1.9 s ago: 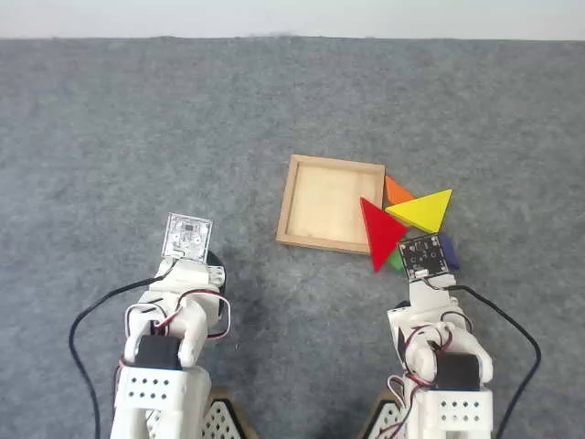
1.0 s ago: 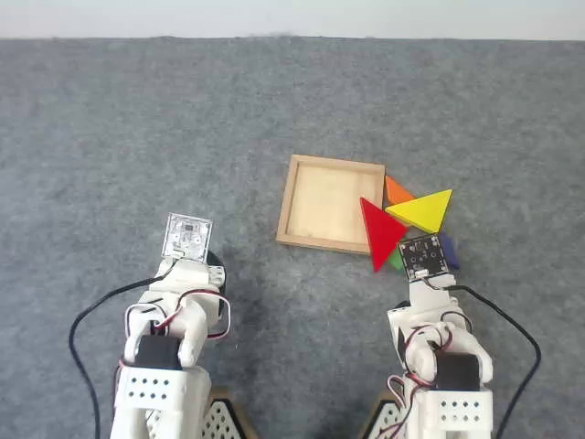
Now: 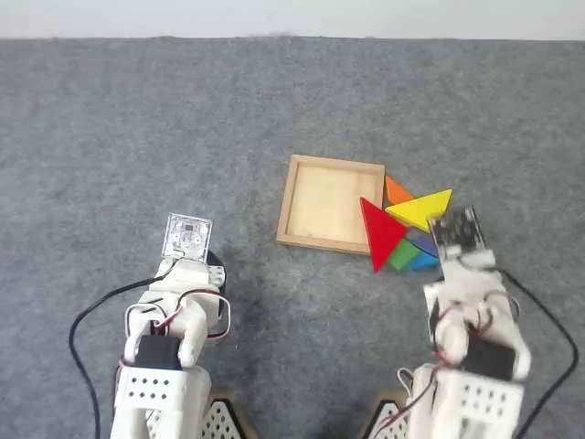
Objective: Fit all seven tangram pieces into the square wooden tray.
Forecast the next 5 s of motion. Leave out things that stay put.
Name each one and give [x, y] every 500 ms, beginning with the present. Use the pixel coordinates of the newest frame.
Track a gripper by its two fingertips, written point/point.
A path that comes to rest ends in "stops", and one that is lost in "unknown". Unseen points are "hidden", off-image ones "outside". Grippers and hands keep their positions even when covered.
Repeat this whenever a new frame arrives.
red large triangle: [381, 232] [381, 232] [381, 232] [381, 232] [381, 232] [379, 231] [375, 229] [369, 226] [368, 226] [354, 219] [333, 209]
right gripper: [441, 278]/[451, 276] [390, 236]/[399, 234] [377, 234]/[386, 232] [395, 234]/[404, 234] [409, 237]/[418, 239] [409, 239]/[419, 242] [397, 231]/[407, 233] [388, 220]/[397, 221] [392, 231]/[401, 232] [378, 219]/[387, 220] [349, 210]/[358, 210]

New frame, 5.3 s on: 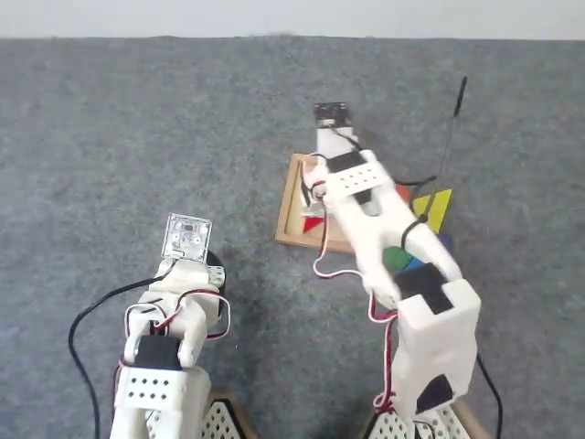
red large triangle: [320, 203] [306, 199] [306, 199] [306, 199] [306, 199] [301, 214] [295, 228] [291, 240] stops
square wooden tray: [331, 204] [331, 204] [331, 204] [331, 204] [331, 204] [327, 216] [322, 227] [319, 237] stops
right gripper: [331, 206]/[340, 205] [306, 204]/[315, 201] [334, 186]/[343, 185] [334, 191]/[343, 190] [325, 201]/[335, 199] [324, 219]/[334, 216] [323, 236]/[333, 233] [324, 247]/[333, 244] [377, 226]/[386, 225] [407, 211]/[423, 215] [411, 213]/[432, 206]

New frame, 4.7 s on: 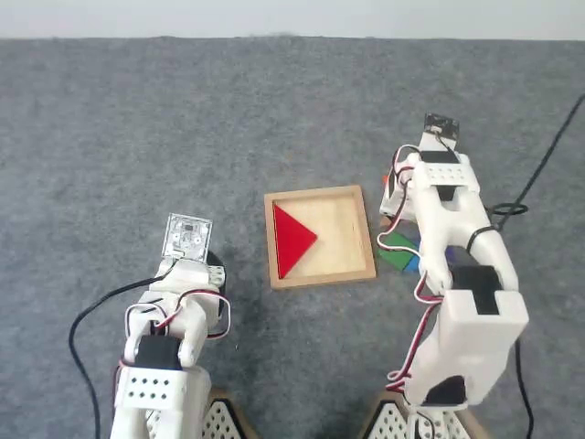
yellow large triangle: hidden [425, 209] [425, 209] [425, 208] [424, 206] [428, 214] [435, 223] [439, 233] [448, 228] [394, 201] [348, 196]
light blue small triangle: [420, 262] [420, 262] [420, 262] [420, 262] [420, 262] [420, 262] [419, 264] [412, 272] [410, 274] hidden [410, 274]
dark blue medium triangle: [439, 248] [439, 248] [439, 248] [439, 248] [439, 248] [439, 248] [438, 250] [434, 270] [433, 274] stops
right gripper: [405, 209]/[425, 213] [415, 216]/[436, 201] [422, 221]/[439, 195] [426, 221]/[441, 195] [427, 220]/[444, 196] [429, 222]/[444, 200] [431, 224]/[444, 206] [434, 233]/[447, 215] [441, 230]/[455, 213] [384, 198]/[401, 183] [343, 201]/[359, 184]

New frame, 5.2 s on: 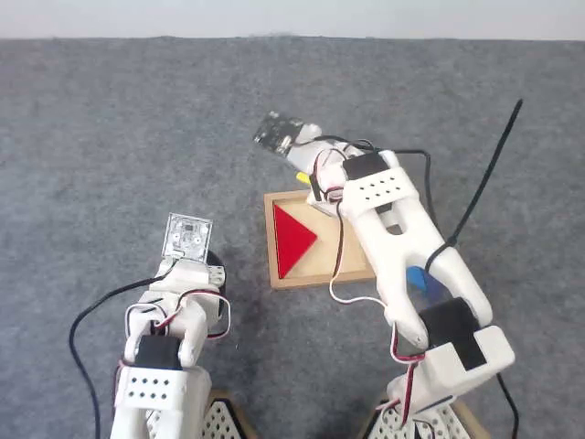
yellow large triangle: [330, 194] [324, 211] hidden hidden [320, 228] [318, 209] [315, 202] [315, 204] [314, 209] stops
right gripper: [327, 202]/[342, 184] [323, 219]/[334, 198] [310, 227]/[319, 206] [324, 232]/[335, 214] [339, 238]/[352, 221] [335, 216]/[347, 201] [333, 183]/[344, 172] [312, 182]/[322, 175] [297, 193]/[306, 185] [310, 196]/[321, 187] [344, 199]/[360, 186]

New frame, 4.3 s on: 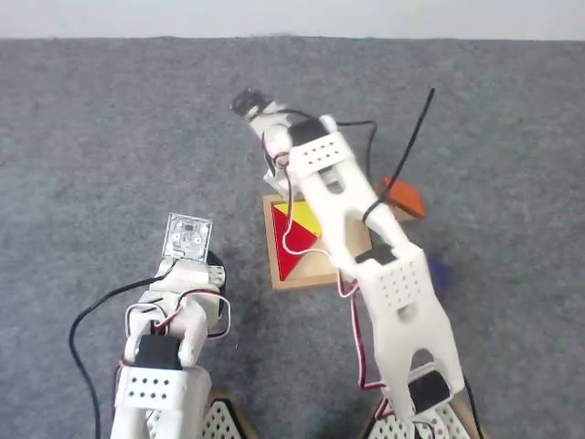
orange parallelogram: [403, 197] [403, 197] [403, 197] [403, 197] [403, 197] [402, 197] [382, 208] [332, 237] [333, 230] [346, 217] [355, 219]
tan small triangle: [398, 215] [397, 216] [396, 216] [395, 217] [393, 220] [391, 223] [390, 225] hidden hidden hidden hidden
right gripper: [297, 195]/[306, 187] [330, 198]/[344, 186] [363, 200]/[382, 185] [397, 203]/[420, 184] [396, 202]/[418, 184] [395, 200]/[415, 185] [376, 212]/[392, 197] [328, 245]/[338, 226] [327, 231]/[342, 219] [337, 209]/[358, 205] [346, 203]/[367, 199]

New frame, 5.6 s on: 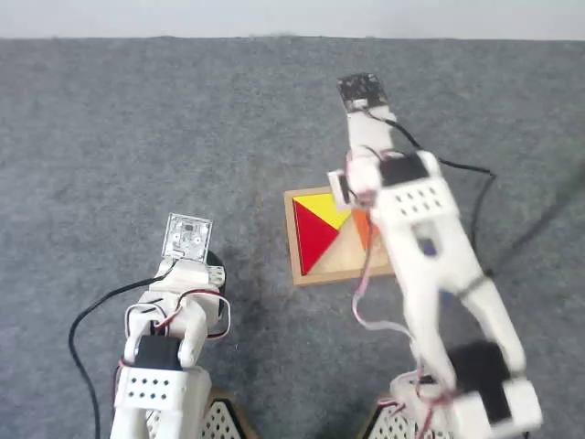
green square: hidden [409, 249] [409, 249] [409, 252] [409, 259] [409, 262] [409, 262] [409, 262] [409, 262] [409, 262] hidden
right gripper: [356, 196]/[377, 191] [388, 223]/[410, 216] [401, 223]/[422, 208] [405, 229]/[421, 211] [407, 232]/[416, 214] [398, 227]/[405, 211] [353, 225]/[358, 209] [321, 233]/[324, 217] [326, 214]/[334, 199] [331, 195]/[345, 181] [328, 233]/[342, 220]

